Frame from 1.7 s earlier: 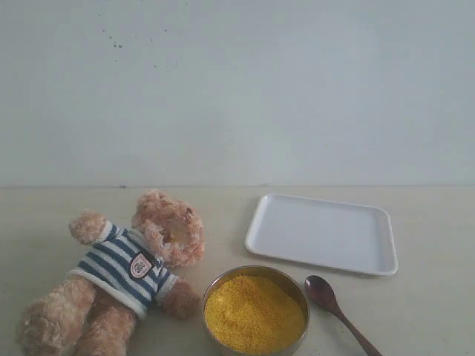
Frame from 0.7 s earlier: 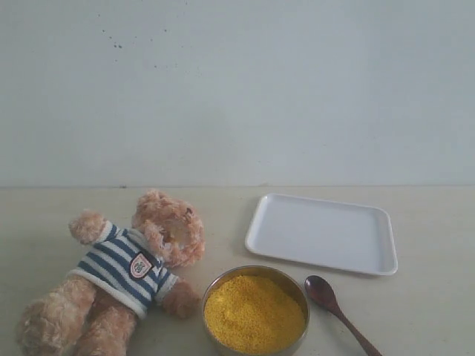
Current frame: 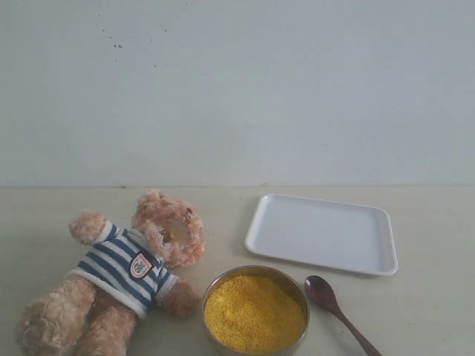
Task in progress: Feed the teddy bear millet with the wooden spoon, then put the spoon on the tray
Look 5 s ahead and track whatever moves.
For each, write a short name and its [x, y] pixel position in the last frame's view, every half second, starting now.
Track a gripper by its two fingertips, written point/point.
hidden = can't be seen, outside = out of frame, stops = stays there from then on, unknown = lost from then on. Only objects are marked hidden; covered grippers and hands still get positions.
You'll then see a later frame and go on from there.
teddy bear in striped sweater: [113, 276] [113, 276] [113, 276] [113, 276] [113, 276] [109, 279] [85, 279] [72, 285] [80, 285] [77, 273] [77, 287]
robot's left gripper: outside [39, 221]/[55, 217] [50, 247]/[101, 246] [54, 258]/[107, 264] [88, 273]/[136, 276] [107, 284]/[135, 281] [79, 287]/[103, 286] [19, 330]/[44, 329] outside [43, 332]/[59, 317] outside/[60, 339]

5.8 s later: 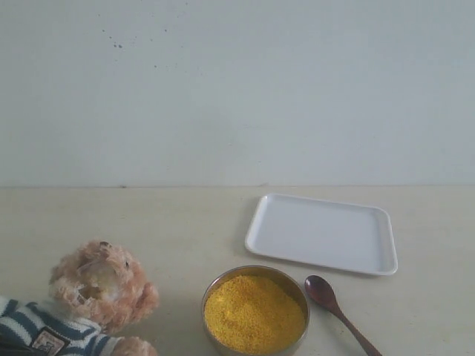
dark wooden spoon: [341, 314] [341, 314] [341, 314] [341, 314] [341, 314] [341, 314] [341, 314] [341, 314] [343, 314] [348, 297] [397, 260]
robot's right gripper: outside outside outside outside [390, 290]/[431, 266] [358, 308]/[395, 290] [351, 321]/[388, 301] [353, 354]/[387, 331] [358, 354]/[380, 339] [370, 333]/[379, 327] [433, 281]/[440, 268]

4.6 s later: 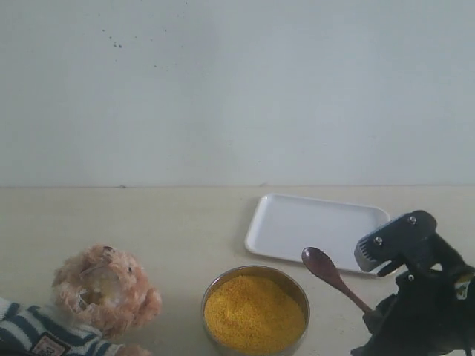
dark wooden spoon: [349, 293] [384, 259] [334, 260] [327, 277] [302, 280] [294, 286] [295, 292] hidden [288, 324] [287, 320] [285, 316]
robot's right gripper: [371, 326]/[380, 319] [432, 270]/[438, 256] [363, 272]/[360, 257] [346, 289]/[343, 274] [326, 296]/[322, 282] [314, 289]/[310, 276] [322, 307]/[317, 294] [303, 334]/[303, 319] [309, 349]/[314, 334] [301, 351]/[308, 338] [296, 335]/[305, 324]

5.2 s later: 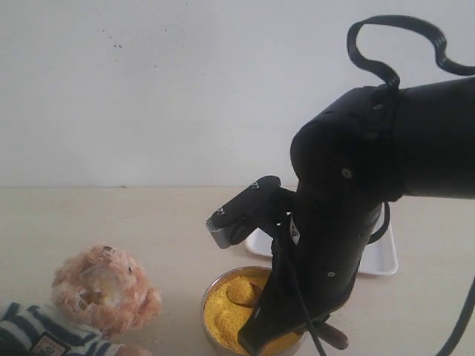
dark wooden spoon: [285, 314] [275, 303] [289, 325] [291, 323] [292, 323] [295, 323] [298, 334] [261, 323] [223, 314] [184, 305] [145, 295]
robot's right gripper: [295, 327]/[304, 317] [286, 316]/[295, 307] [302, 341]/[311, 330] [303, 335]/[312, 325] [304, 336]/[313, 326] [306, 338]/[314, 327] [313, 348]/[320, 335] [277, 339]/[285, 324] [203, 318]/[212, 302] [150, 316]/[159, 300] [163, 307]/[169, 291]

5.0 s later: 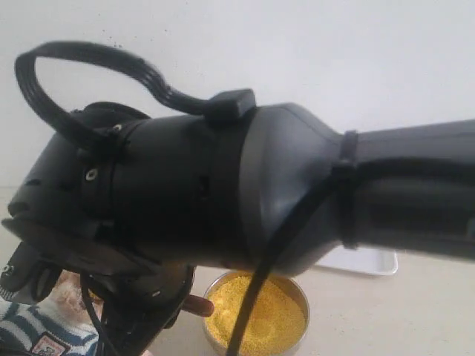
dark wooden spoon: [145, 295] hidden hidden hidden [142, 277] [141, 276] [140, 274] hidden hidden hidden hidden
robot's right gripper: [163, 307]/[169, 291] [165, 306]/[170, 290] [161, 307]/[164, 291] [157, 302]/[157, 286] [159, 288]/[158, 272] [149, 286]/[147, 271] [152, 281]/[152, 265] [240, 273]/[244, 258] [302, 252]/[307, 238] [311, 288]/[314, 274] [339, 303]/[340, 289]

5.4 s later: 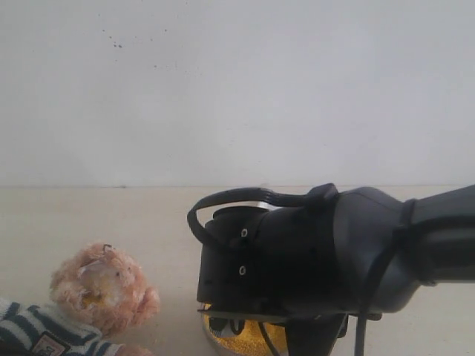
dark wooden spoon: [306, 306] [295, 315] [284, 323] [278, 323] [276, 328] [280, 327] [282, 323] [283, 319] [283, 319] [282, 322] [282, 323]
robot's right gripper: [337, 315]/[338, 301] [311, 326]/[313, 313] [299, 347]/[303, 333] [295, 352]/[299, 338] [289, 354]/[295, 340] [296, 345]/[304, 332] [290, 350]/[299, 339] [293, 333]/[302, 323] [303, 344]/[313, 333] [300, 343]/[310, 332] [298, 342]/[308, 332]

